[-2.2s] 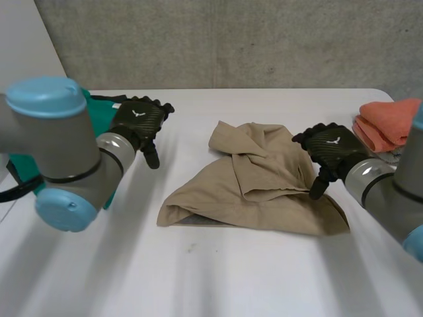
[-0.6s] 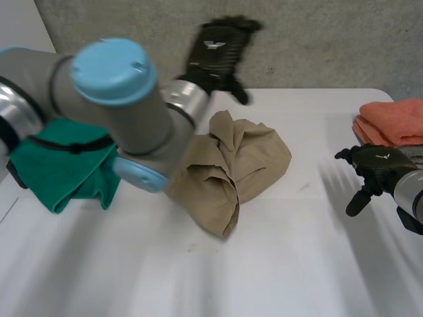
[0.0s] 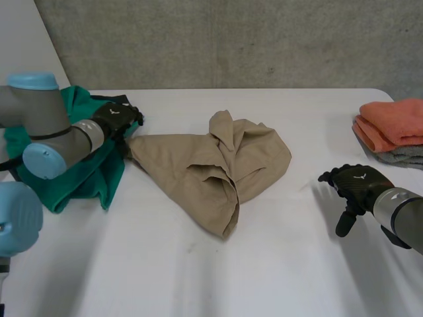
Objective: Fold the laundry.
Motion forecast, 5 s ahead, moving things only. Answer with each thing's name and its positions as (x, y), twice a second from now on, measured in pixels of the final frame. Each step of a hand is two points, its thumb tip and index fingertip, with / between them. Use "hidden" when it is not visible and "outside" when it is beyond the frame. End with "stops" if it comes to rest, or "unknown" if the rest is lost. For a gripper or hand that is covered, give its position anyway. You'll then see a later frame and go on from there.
khaki shorts: (215, 168) (215, 168) (221, 169) (227, 169) (226, 157) (220, 138) (214, 119) (218, 43) (222, 131) (223, 160) (224, 159)
left robot hand: (127, 156)/(141, 124) (130, 151)/(141, 135) (162, 146)/(182, 112) (194, 142)/(222, 89) (190, 117)/(215, 65) (163, 77)/(176, 42) (136, 38)/(137, 18) outside (156, 195)/(178, 151) (145, 211)/(166, 175) (137, 222)/(156, 195)
right robot hand: (341, 234)/(320, 180) (344, 230)/(324, 176) (344, 223)/(321, 167) (343, 215)/(318, 158) (341, 176)/(320, 125) (337, 116)/(323, 77) (333, 57)/(327, 29) outside (305, 211)/(290, 182) (305, 217)/(286, 186) (304, 219)/(282, 190)

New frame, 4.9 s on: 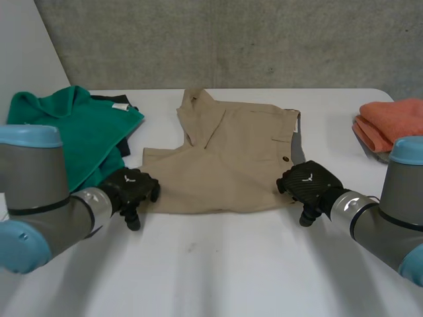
khaki shorts: (223, 160) (229, 155) (233, 152) (235, 179) (237, 207) (242, 213) (244, 207) (241, 205) (239, 206) (238, 205) (245, 193)
left robot hand: (135, 228)/(154, 199) (146, 197)/(165, 175) (165, 173)/(180, 158) (170, 171)/(198, 148) (176, 170)/(216, 137) (203, 173)/(232, 152) (206, 170)/(217, 164) (165, 164)/(178, 145) (145, 175)/(168, 136) (129, 188)/(155, 141) (152, 167)/(172, 132)
right robot hand: (305, 223)/(282, 191) (299, 203)/(283, 185) (297, 202)/(283, 184) (311, 227)/(293, 211) (324, 253)/(304, 239) (332, 257)/(311, 243) (333, 249)/(313, 234) (329, 244)/(310, 229) (327, 238)/(309, 224) (324, 227)/(307, 213) (330, 200)/(316, 185)

